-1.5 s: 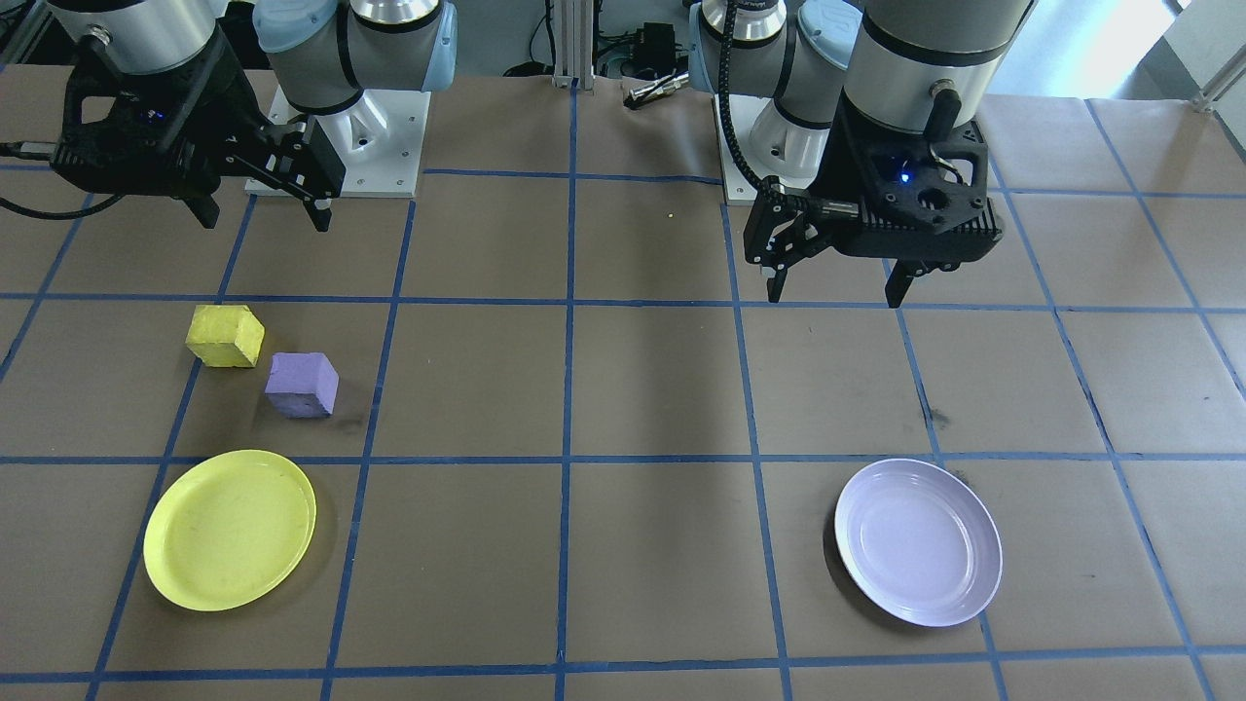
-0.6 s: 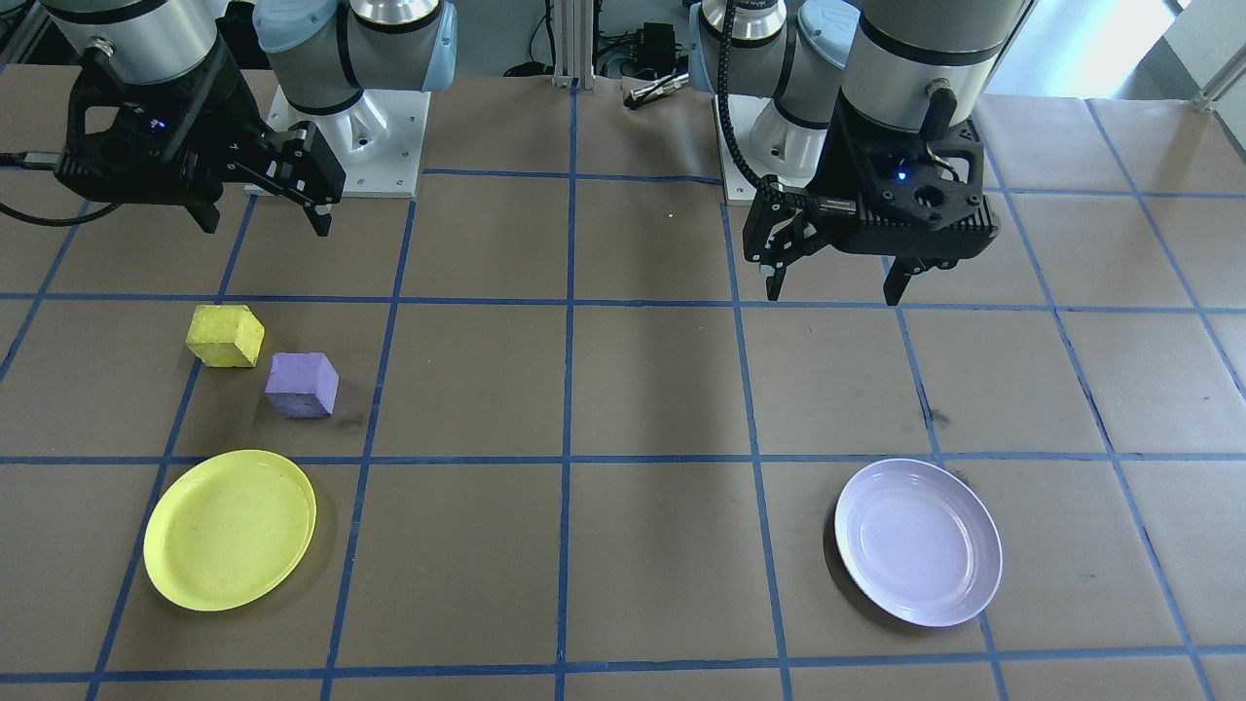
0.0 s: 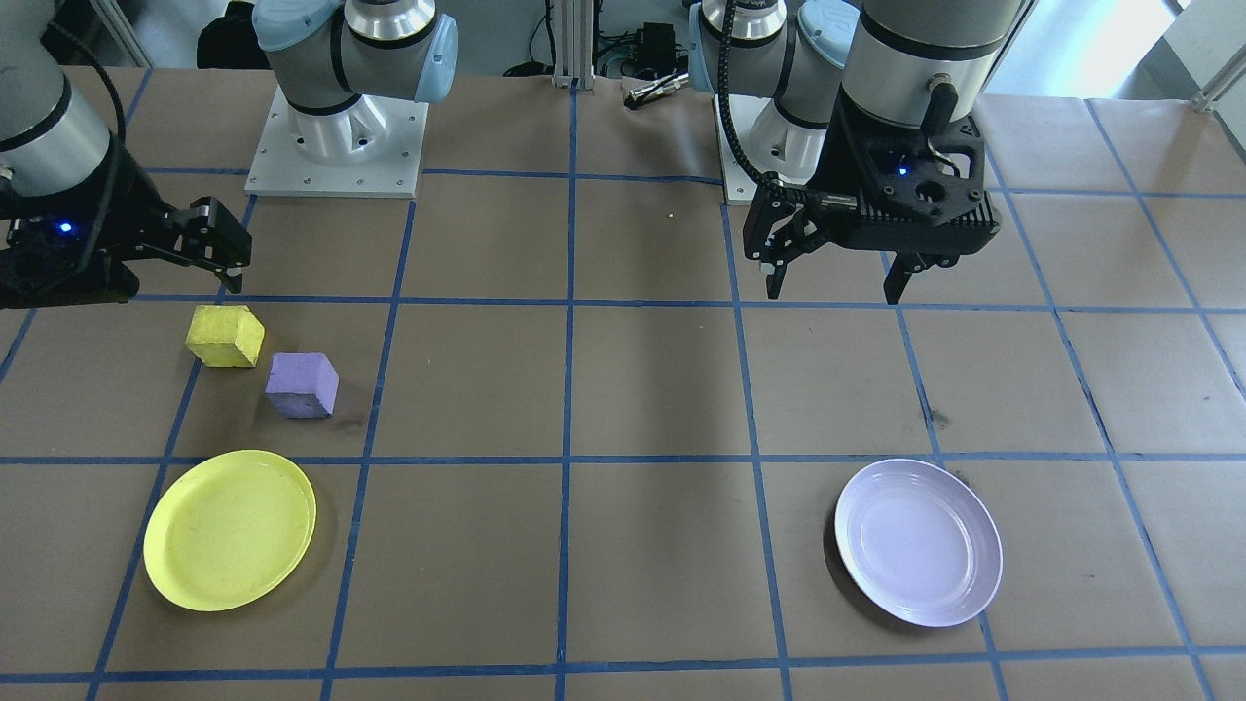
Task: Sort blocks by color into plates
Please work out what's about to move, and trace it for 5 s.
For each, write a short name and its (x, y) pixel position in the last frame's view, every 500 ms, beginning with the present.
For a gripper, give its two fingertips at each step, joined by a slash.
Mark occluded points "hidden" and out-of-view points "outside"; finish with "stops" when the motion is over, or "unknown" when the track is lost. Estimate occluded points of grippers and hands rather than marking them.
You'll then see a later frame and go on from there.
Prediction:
yellow block: (226, 335) (226, 335) (226, 335) (227, 336) (217, 342) (197, 352) (178, 361) (188, 424) (203, 495) (210, 525) (213, 533)
left gripper: (125, 296)/(236, 292) (134, 315)/(236, 298) (144, 334)/(237, 305) (170, 351)/(249, 323) (176, 362)/(247, 340) (158, 367)/(225, 350) (139, 373)/(204, 359) (151, 436)/(217, 422) (169, 508)/(237, 493) (193, 502)/(265, 486) (220, 453)/(298, 437)

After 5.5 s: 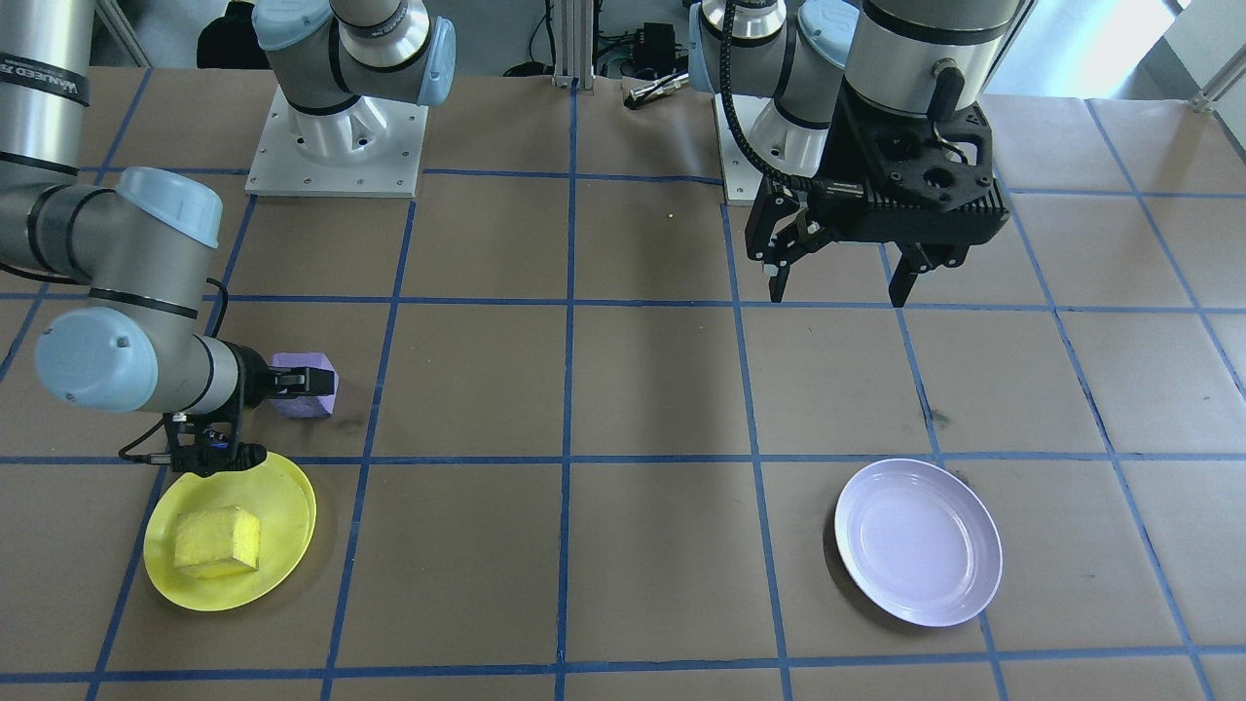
purple block: (302, 384) (296, 389) (330, 391) (463, 381) (597, 372) (647, 388) (660, 397) stops
left gripper: (249, 401)/(333, 386) (255, 403)/(334, 391) (297, 402)/(372, 391) (431, 391)/(506, 377) (566, 380)/(640, 363) (575, 383)/(656, 371) (474, 348)/(563, 343) (315, 286)/(415, 287) (212, 239)/(319, 245) (198, 217)/(309, 223) (184, 196)/(299, 202)
right gripper: (775, 302)/(897, 308) (775, 301)/(896, 305) (774, 300)/(895, 304) (773, 302)/(894, 307) (771, 303)/(892, 309) (772, 305)/(892, 311) (743, 305)/(856, 314) (693, 303)/(796, 319) (656, 313)/(752, 333) (642, 343)/(731, 364) (628, 372)/(711, 395)

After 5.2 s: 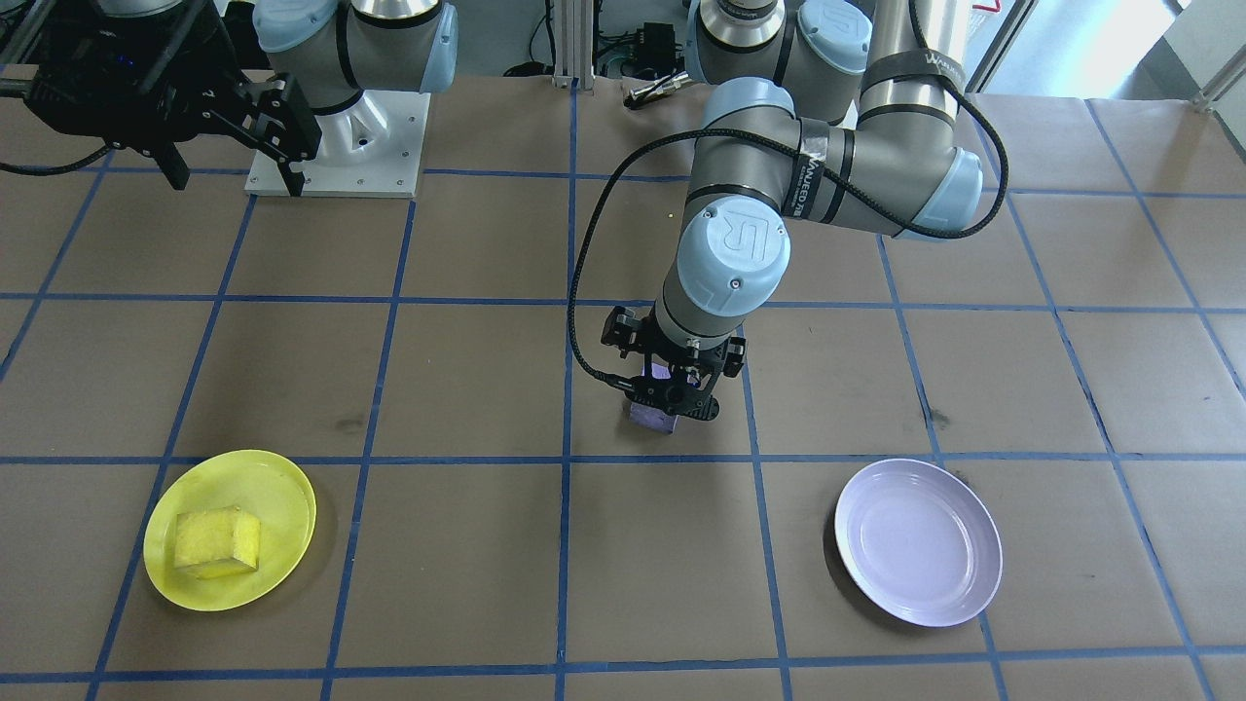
purple block: (660, 397) (660, 397) (660, 397) (660, 397) (660, 397) (661, 396) (663, 391) (665, 387) (774, 423) (877, 480) (921, 513)
right gripper: (623, 382)/(705, 405) (626, 388)/(700, 410) (629, 394)/(696, 413) (628, 395)/(694, 414) (627, 396)/(691, 416) (628, 395)/(690, 415) (631, 390)/(693, 409) (634, 384)/(696, 403) (744, 414)/(812, 436) (847, 465)/(919, 491) (892, 496)/(963, 523)

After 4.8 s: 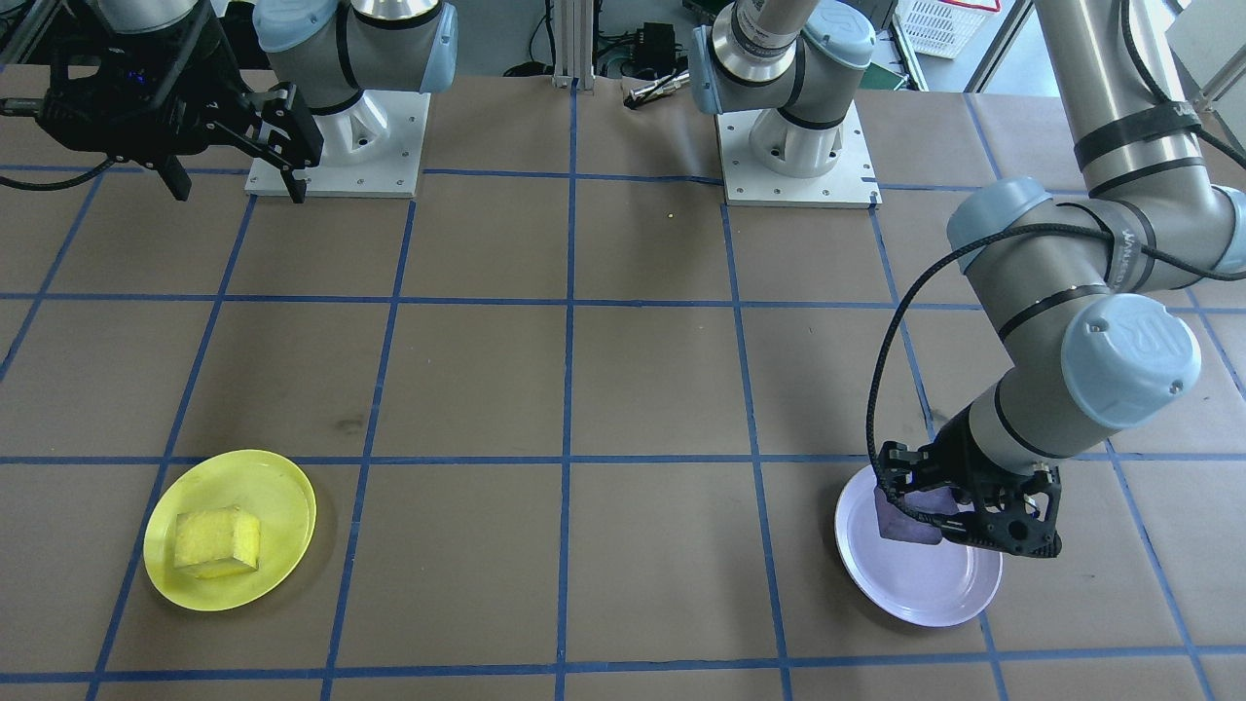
right gripper: (886, 495)/(958, 522) (902, 497)/(970, 524) (910, 501)/(978, 529) (898, 509)/(973, 538) (898, 512)/(983, 544) (891, 480)/(990, 509) (814, 401)/(923, 410) (784, 330)/(898, 334) (782, 265)/(899, 272) (781, 228)/(899, 238) (781, 234)/(898, 242)

